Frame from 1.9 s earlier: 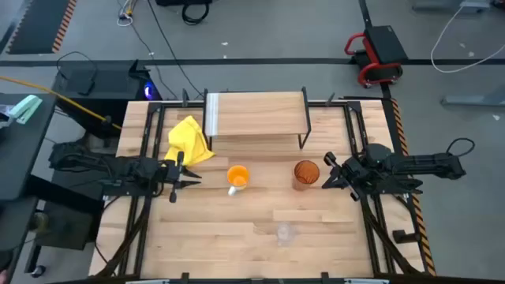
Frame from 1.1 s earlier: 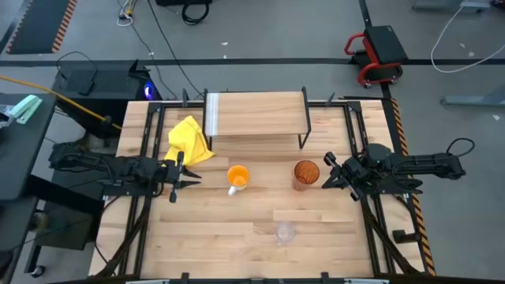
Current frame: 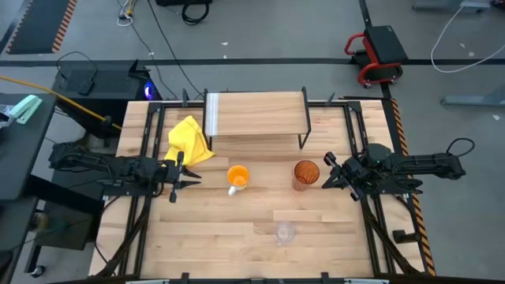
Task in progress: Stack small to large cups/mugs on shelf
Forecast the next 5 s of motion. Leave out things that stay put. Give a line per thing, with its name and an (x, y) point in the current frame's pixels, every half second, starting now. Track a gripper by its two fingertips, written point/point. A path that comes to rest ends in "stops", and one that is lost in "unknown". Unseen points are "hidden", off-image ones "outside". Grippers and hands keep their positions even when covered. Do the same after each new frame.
robot's right gripper: (322, 188)/(322, 187) (322, 188)/(322, 187) (321, 185)/(321, 185) (325, 182)/(325, 181) (371, 156)/(370, 155) (327, 161)/(326, 160) (313, 204)/(313, 203) (309, 235)/(309, 235) (303, 216)/(304, 215) (313, 205)/(313, 204) (324, 193)/(325, 192)

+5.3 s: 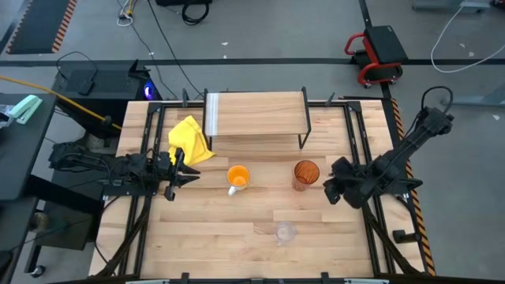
tall translucent orange tumbler: (305, 175) (305, 175) (305, 175) (305, 175) (305, 175) (306, 175) (305, 169) (300, 156) (295, 142) (291, 121) (288, 103)
robot's right gripper: (324, 185)/(326, 183) (318, 169)/(320, 167) (312, 165)/(315, 163) (314, 168)/(317, 165) (314, 171)/(316, 168) (313, 171)/(316, 168) (313, 165)/(314, 165) (303, 151)/(304, 150) (305, 134)/(305, 133) (295, 112)/(295, 112) (296, 92)/(296, 92)

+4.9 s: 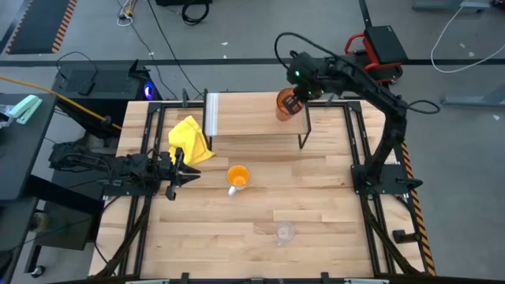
robot's right gripper: (296, 95)/(296, 95) (302, 82)/(302, 81) (299, 86)/(299, 86) (299, 86)/(299, 86) (299, 89)/(299, 89) (300, 89)/(301, 88) (298, 88)/(301, 86) (298, 87)/(301, 84) (307, 83)/(311, 80) (322, 110)/(325, 106) (322, 171)/(325, 167)

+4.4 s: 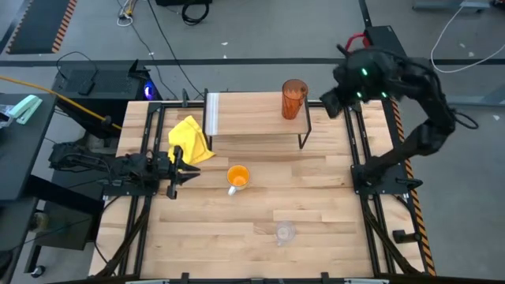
white mug with orange interior: (238, 178) (238, 178) (238, 178) (238, 178) (238, 178) (239, 178) (244, 178) (246, 176) stops
small clear plastic cup: (285, 233) (285, 233) (285, 233) (285, 233) (285, 233) (285, 233) (285, 233) (285, 233) (286, 233) (293, 237) (294, 238)
robot's left gripper: (201, 170)/(200, 174) (202, 174)/(202, 177) (203, 178)/(203, 181) (207, 178)/(207, 181) (212, 179)/(212, 181) (225, 182)/(225, 185) (235, 183)/(235, 186) (240, 186)/(240, 189) (240, 188)/(241, 191) (239, 195)/(239, 198) (240, 193)/(240, 196)
robot's right gripper: (319, 100)/(322, 97) (328, 160)/(330, 156) (299, 192)/(301, 189) (291, 189)/(294, 186) (277, 187)/(279, 184) (266, 185)/(266, 185) (255, 188)/(255, 188) (254, 185)/(254, 185) (256, 191)/(256, 190) (275, 198)/(275, 198) (294, 218)/(294, 217)

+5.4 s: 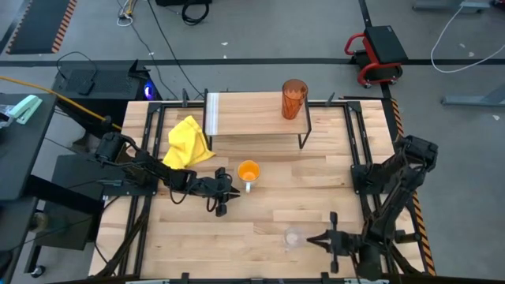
small clear plastic cup: (294, 238) (294, 238) (294, 238) (291, 224) (288, 209) (290, 195) (291, 190) stops
robot's left gripper: (240, 193)/(240, 195) (240, 192)/(240, 195) (240, 191)/(240, 194) (239, 194)/(240, 196) (239, 194)/(239, 197) (239, 192)/(240, 195) (241, 187)/(242, 190) (243, 189)/(243, 195) (244, 187)/(244, 194) (249, 189)/(249, 195) (255, 191)/(255, 197)
robot's right gripper: (307, 240)/(307, 239) (302, 253)/(302, 253) (293, 256)/(293, 256) (287, 236)/(287, 236) (284, 218)/(284, 218) (289, 202)/(289, 202) (291, 213)/(292, 212) (294, 219)/(294, 218) stops

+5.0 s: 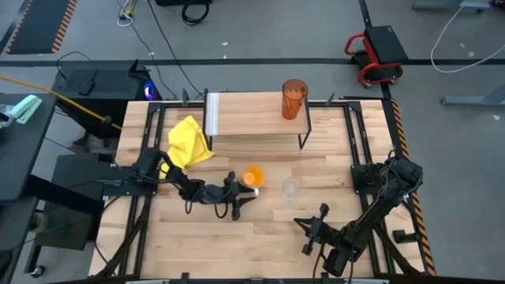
robot's right gripper: (294, 219)/(295, 218) (294, 218)/(294, 217) (294, 219)/(294, 218) (294, 219)/(294, 218) (283, 214)/(283, 213) (275, 173)/(275, 173) (271, 167)/(271, 167) (264, 171)/(264, 171) (264, 179)/(264, 179) (261, 183)/(261, 183) (259, 184)/(259, 184)

